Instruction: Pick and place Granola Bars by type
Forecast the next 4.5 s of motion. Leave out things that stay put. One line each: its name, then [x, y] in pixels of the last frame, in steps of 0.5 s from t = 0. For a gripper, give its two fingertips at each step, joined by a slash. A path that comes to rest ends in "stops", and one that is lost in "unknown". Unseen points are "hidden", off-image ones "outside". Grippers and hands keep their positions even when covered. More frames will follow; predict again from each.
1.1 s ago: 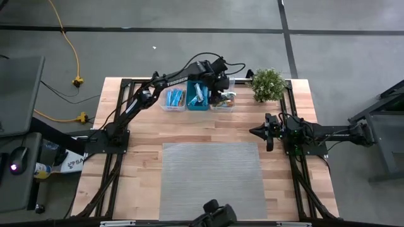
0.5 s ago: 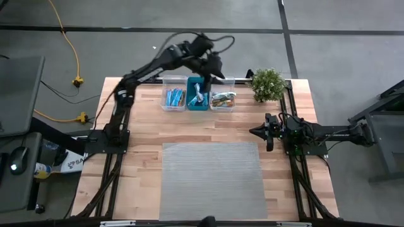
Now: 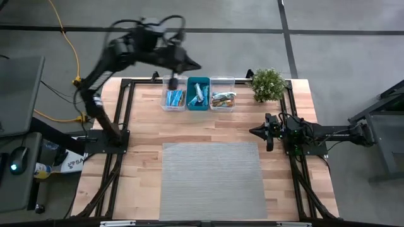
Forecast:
robot's left gripper: [203, 68]/[203, 68] [152, 65]/[152, 65] [138, 92]/[138, 92] [144, 105]/[144, 105] [152, 110]/[152, 110] [156, 114]/[156, 114] [160, 126]/[160, 126] [161, 134]/[161, 134] [160, 139]/[160, 139] [161, 138]/[161, 138]

